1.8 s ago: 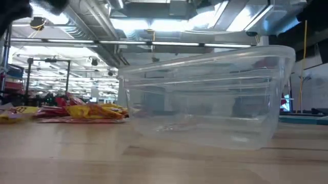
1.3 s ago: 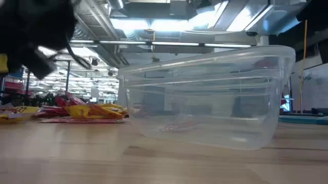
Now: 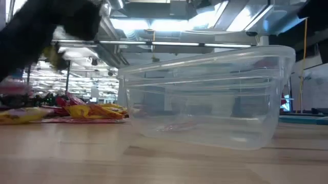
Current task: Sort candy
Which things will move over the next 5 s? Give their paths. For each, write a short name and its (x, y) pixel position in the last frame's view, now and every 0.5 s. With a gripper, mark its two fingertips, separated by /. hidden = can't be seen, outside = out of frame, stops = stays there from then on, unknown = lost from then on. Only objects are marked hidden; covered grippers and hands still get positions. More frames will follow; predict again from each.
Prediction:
red candy in clear wrapper: (11, 89) (77, 82) (142, 76) (201, 80) (230, 124) (236, 133) stops
black robot gripper: (0, 85)/(0, 86) (72, 81)/(75, 80) (143, 77)/(151, 75) (192, 71)/(202, 66) (148, 57)/(157, 46) (16, 55)/(24, 55) (4, 101)/(11, 102) (0, 114)/(6, 116) (0, 116)/(5, 117) (1, 109)/(4, 110) (7, 83)/(12, 84)

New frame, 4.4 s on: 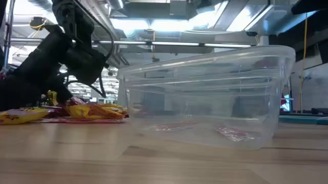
green candy in clear wrapper: hidden (27, 81) hidden (204, 58) (199, 115) (198, 127) stops
green candy in clear wrapper: hidden hidden hidden hidden hidden hidden hidden hidden hidden (42, 83) (120, 44)
black robot gripper: (0, 116)/(2, 117) (7, 83)/(12, 84) outside (197, 53)/(212, 52) (186, 70)/(199, 59) (101, 70)/(109, 64) (32, 79)/(39, 78) (13, 106)/(26, 106) (11, 118)/(21, 118) (29, 95)/(35, 95) (116, 42)/(121, 40)

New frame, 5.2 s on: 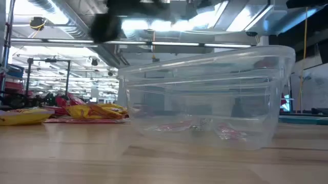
green candy in clear wrapper: (198, 126) (198, 126) (192, 126) (191, 126) (191, 127) (191, 127) stops
green candy in clear wrapper: (172, 18) (208, 39) (211, 130) stops
red candy in clear wrapper: (74, 120) (74, 120) (74, 120) (74, 120) (74, 120) (75, 120) (84, 110) (117, 69) hidden (182, 86) (177, 124)
black robot gripper: (167, 16)/(172, 13) (206, 39)/(213, 33) (184, 56)/(203, 48) (144, 78)/(158, 72) (105, 100)/(113, 97) (79, 117)/(85, 115) (83, 112)/(89, 111) (116, 68)/(121, 67) outside (180, 36)/(193, 26) (155, 56)/(168, 43)

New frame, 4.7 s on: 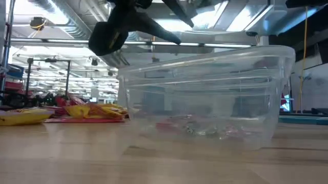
red candy in clear wrapper: hidden hidden hidden hidden hidden hidden (110, 58) (166, 19) (189, 26) (200, 80) (204, 123)
yellow and red candy bag: (93, 112) (93, 112) (93, 112) (93, 111) (89, 109) (84, 110) (79, 112) stops
black robot gripper: (180, 43)/(193, 27) (139, 64)/(151, 54) (98, 85)/(110, 81) (66, 103)/(76, 104) (67, 112)/(75, 112) (73, 97)/(79, 97) (103, 58)/(108, 57) (161, 19)/(167, 16) (181, 24)/(195, 23) (183, 44)/(199, 38) (137, 61)/(148, 54)

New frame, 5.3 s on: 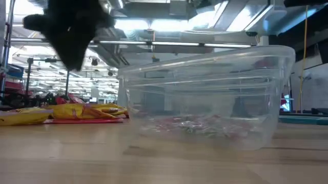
yellow and red candy bag: (79, 112) (79, 112) (78, 113) (74, 117) stops
crumpled red candy bag: (68, 105) (68, 105) (70, 106) (76, 107) stops
black robot gripper: (70, 71)/(78, 71) (54, 112)/(63, 112) (56, 117)/(64, 117) (64, 115)/(72, 115) (52, 107)/(57, 107) (46, 116)/(55, 116) (41, 118)/(53, 118) (36, 118)/(52, 118) (27, 117)/(45, 117) (21, 116)/(36, 116) (24, 118)/(37, 118)

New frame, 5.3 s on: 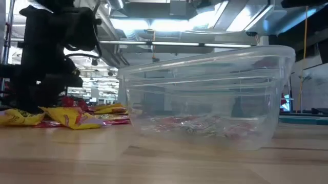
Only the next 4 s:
dark candy in clear wrapper: hidden hidden hidden hidden (180, 59) (185, 94) (190, 122) stops
crumpled red candy bag: (75, 106) (77, 107) (77, 107) (77, 107) (77, 107) (77, 107) (77, 107) (78, 109) (106, 112)
crumpled yellow candy bag: (111, 109) (111, 109) (111, 109) (111, 109) (111, 109) (111, 109) (111, 109) (111, 109) (142, 111)
black robot gripper: (26, 119)/(37, 119) (15, 113)/(22, 113) outside outside (152, 46)/(159, 41) (123, 61)/(130, 58) (96, 77)/(104, 77) (66, 113)/(77, 113) (110, 107)/(115, 105)

